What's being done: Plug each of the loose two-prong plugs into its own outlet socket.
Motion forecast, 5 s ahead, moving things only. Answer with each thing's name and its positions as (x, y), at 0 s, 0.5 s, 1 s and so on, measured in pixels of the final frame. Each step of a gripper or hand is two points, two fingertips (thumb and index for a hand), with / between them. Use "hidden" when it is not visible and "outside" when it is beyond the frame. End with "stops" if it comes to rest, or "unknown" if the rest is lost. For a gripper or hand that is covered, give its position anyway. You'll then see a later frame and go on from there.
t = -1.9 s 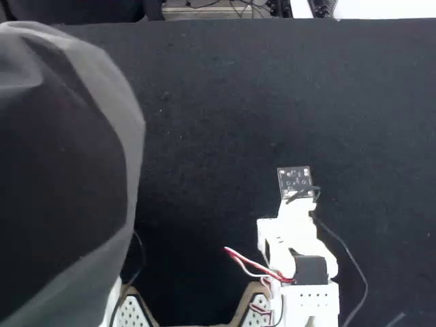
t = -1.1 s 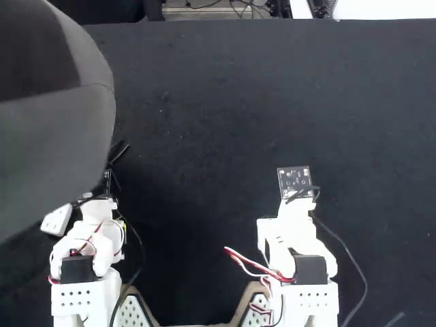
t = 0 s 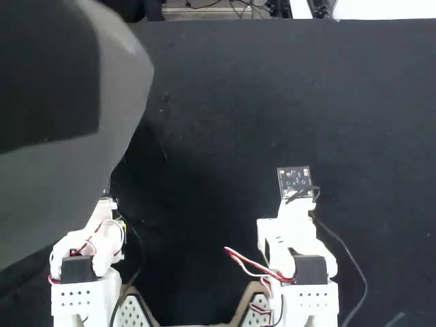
left gripper: (108, 208)/(101, 208) (108, 208)/(101, 208) (108, 208)/(101, 208) (108, 208)/(101, 208) (108, 208)/(101, 208) (108, 208)/(101, 208) (108, 208)/(101, 208) (108, 208)/(101, 208) (108, 208)/(101, 208) (111, 203)/(97, 203) (95, 190)/(74, 194)

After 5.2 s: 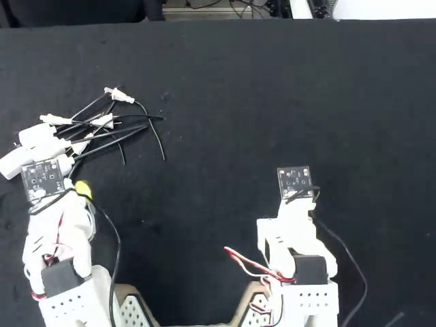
white outlet socket with black cord: (59, 197) (59, 197) (59, 197) (59, 197) (59, 197) (59, 197) (59, 197) (59, 197) (59, 197) (63, 198) (71, 201)
left gripper: (80, 181)/(57, 189) (83, 189)/(57, 194) (82, 193)/(56, 198) (82, 195)/(55, 200) (83, 199)/(56, 200) (75, 192)/(51, 195) (63, 179)/(39, 187) (71, 186)/(41, 189) (83, 197)/(48, 193) (91, 205)/(55, 197) (91, 208)/(62, 200)

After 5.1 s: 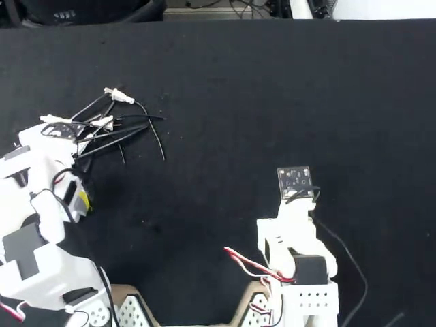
white outlet socket with black cord: (73, 202) (87, 199) (133, 193) (161, 200) (166, 204) (166, 204) (166, 204) (163, 207) (149, 212) (144, 213) (144, 213)
white two-prong plug with black cord: (56, 119) (57, 118) (64, 115) stops
left gripper: (91, 208)/(63, 201) (104, 205)/(78, 198) (151, 196)/(125, 188) (175, 198)/(146, 191) (170, 181)/(126, 182) (156, 177)/(110, 183) (153, 171)/(106, 178) (163, 174)/(120, 178) (149, 182)/(110, 187) (110, 165)/(75, 181) (86, 154)/(54, 176)
right gripper: (289, 206)/(296, 206) (289, 206)/(296, 206) (289, 206)/(296, 206) (289, 206)/(296, 206) (286, 204)/(294, 204) (277, 178)/(294, 171) (251, 162)/(279, 145) (195, 176)/(229, 155) (159, 191)/(190, 173) (146, 209)/(173, 189) (137, 222)/(160, 202)

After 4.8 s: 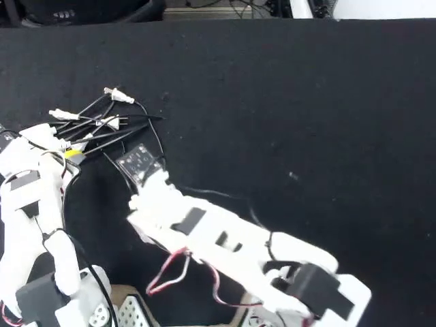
white outlet socket with black cord: (144, 213) (144, 213) (151, 206) (172, 209) (166, 209) (172, 210) (174, 218) (180, 214) (187, 218) (183, 210) (182, 206)
left gripper: (86, 154)/(54, 176) (86, 154)/(54, 176) (86, 154)/(54, 176) (97, 155)/(68, 177) (97, 155)/(68, 177) (97, 155)/(68, 177) (97, 155)/(68, 177) (97, 155)/(68, 177) (98, 156)/(69, 177) (96, 153)/(67, 175) (84, 141)/(57, 167)
right gripper: (137, 222)/(161, 201) (138, 222)/(158, 202) (147, 218)/(161, 198) (168, 221)/(178, 200) (162, 221)/(172, 200) (168, 221)/(178, 200) (171, 229)/(180, 208) (178, 226)/(184, 204) (187, 229)/(192, 206) (187, 219)/(198, 196) (190, 213)/(205, 191)

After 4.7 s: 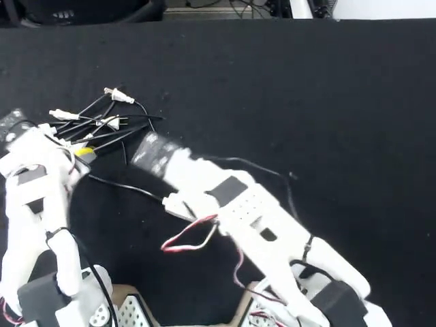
white outlet socket with black cord: hidden hidden (55, 169) (63, 176) (71, 185) (71, 185) (72, 185) hidden (72, 185) stops
white outlet socket with black cord: (50, 149) (50, 149) (50, 149) (56, 154) (64, 160) (63, 161) stops
white two-prong plug with black cord: (81, 145) (81, 145) (81, 145) (84, 149) (89, 157) (88, 158) (85, 158) hidden (87, 157) (87, 157) hidden
left gripper: (95, 152)/(67, 174) (76, 134)/(51, 162) (57, 116)/(36, 149) (54, 119)/(37, 147) (59, 138)/(44, 150) (71, 142)/(60, 143) (117, 127)/(104, 127) (131, 137)/(112, 128) (135, 117)/(112, 114) (141, 86)/(116, 98) (146, 74)/(119, 96)
right gripper: (187, 215)/(201, 192) (192, 212)/(208, 190) (197, 208)/(215, 188) (199, 206)/(217, 187) (199, 206)/(217, 187) (202, 202)/(221, 184) (210, 193)/(230, 177) (213, 189)/(234, 174) stops
human hand: outside outside outside outside outside outside outside outside (67, 293)/(89, 324) (66, 289)/(98, 324) (64, 283)/(111, 324)

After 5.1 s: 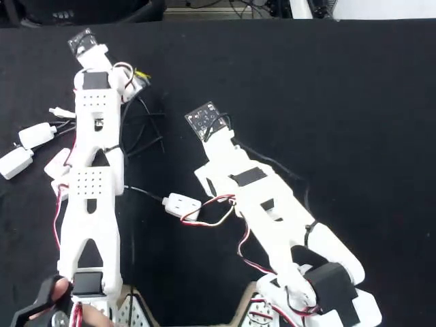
white two-prong plug with black cord: (64, 113) (64, 113) (62, 112) (54, 117) stops
white two-prong plug with black cord: hidden hidden (59, 193) (54, 196) (67, 207) (69, 208) (69, 208) (69, 208) (69, 208) hidden hidden
left gripper: (151, 78)/(122, 98) (137, 90)/(127, 98) (131, 88)/(123, 95) (134, 67)/(125, 72) (159, 58)/(149, 61) (219, 89)/(209, 88) (233, 91)/(213, 91) (236, 86)/(203, 87) (215, 97)/(178, 95) (157, 199)/(134, 190) (154, 191)/(125, 193)
right gripper: (213, 189)/(234, 174) (213, 189)/(234, 174) (213, 189)/(234, 174) (221, 180)/(244, 168) (257, 164)/(282, 162) (310, 153)/(333, 162) (320, 151)/(343, 161) (320, 151)/(343, 161) (320, 151)/(343, 161) (294, 147)/(319, 152) (203, 196)/(224, 180)
human hand: (65, 281)/(112, 324) (70, 306)/(120, 320) (33, 323)/(41, 309) outside outside outside outside outside outside outside outside

